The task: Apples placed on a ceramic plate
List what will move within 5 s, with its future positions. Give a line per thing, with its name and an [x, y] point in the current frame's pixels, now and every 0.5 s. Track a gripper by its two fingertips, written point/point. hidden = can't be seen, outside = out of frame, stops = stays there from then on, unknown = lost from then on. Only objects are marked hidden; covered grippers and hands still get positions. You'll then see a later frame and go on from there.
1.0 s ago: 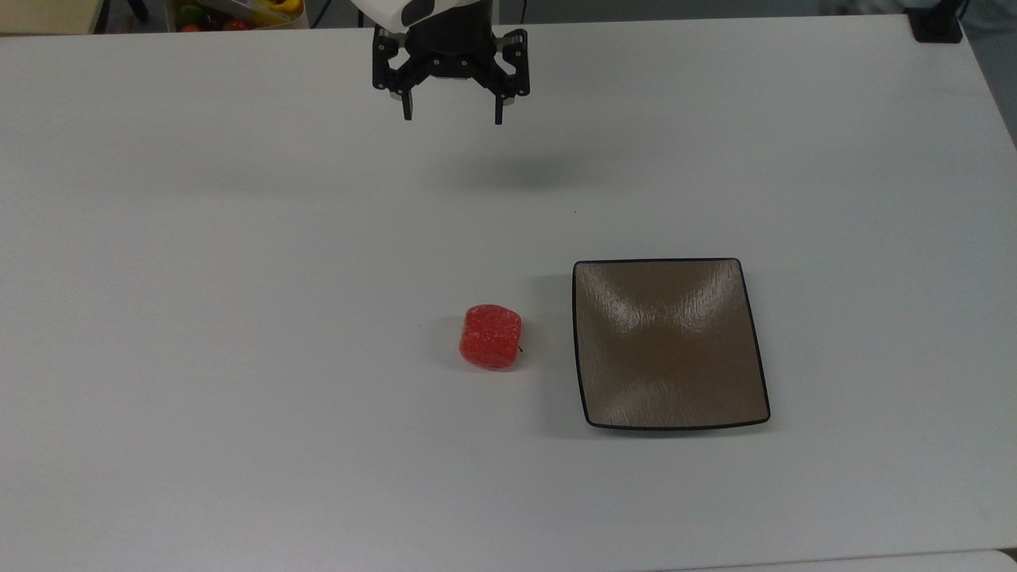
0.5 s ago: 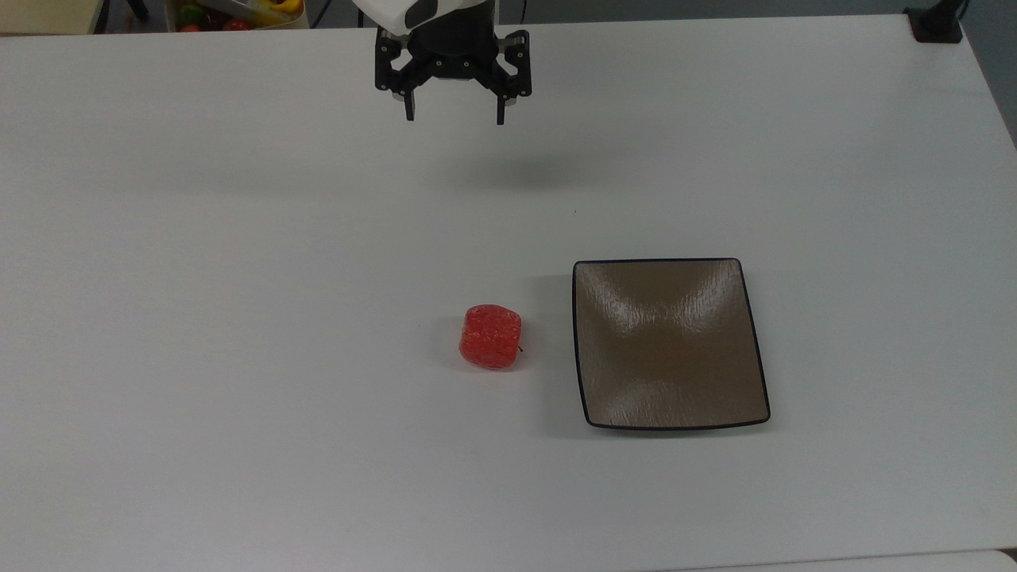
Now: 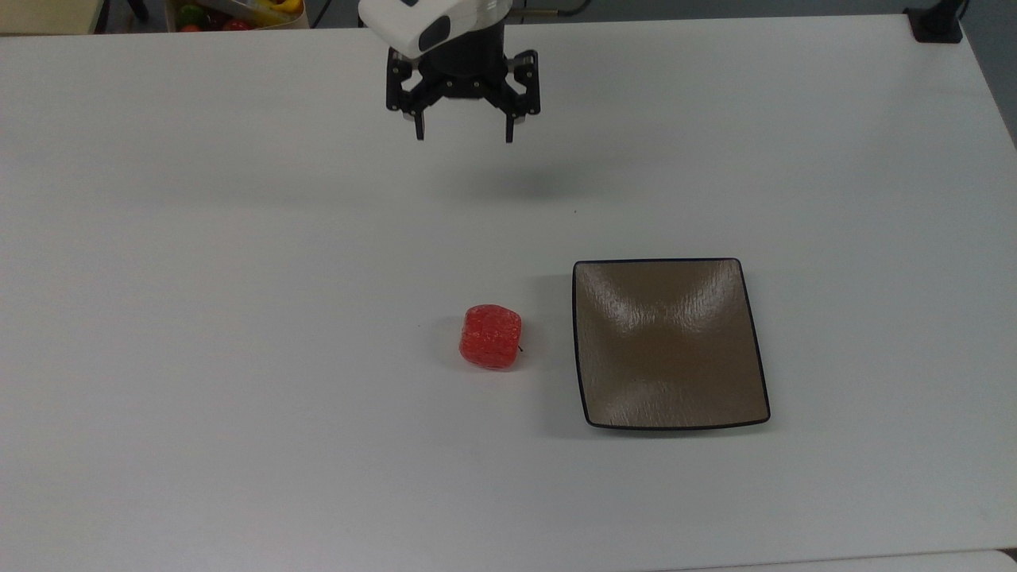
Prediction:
red apple: [491, 337] [491, 337] [491, 337] [491, 337] [491, 337] [505, 341] [622, 315] [665, 339] [659, 346] [674, 343] [668, 345]
gripper: [420, 130]/[503, 132] [431, 227]/[513, 228] [445, 295]/[522, 297] [448, 315]/[523, 317] [457, 331]/[522, 332] [474, 338]/[529, 340] [586, 315]/[644, 311] [607, 311]/[671, 305] [561, 264]/[638, 265] [511, 141]/[589, 137] [407, 81]/[495, 76]

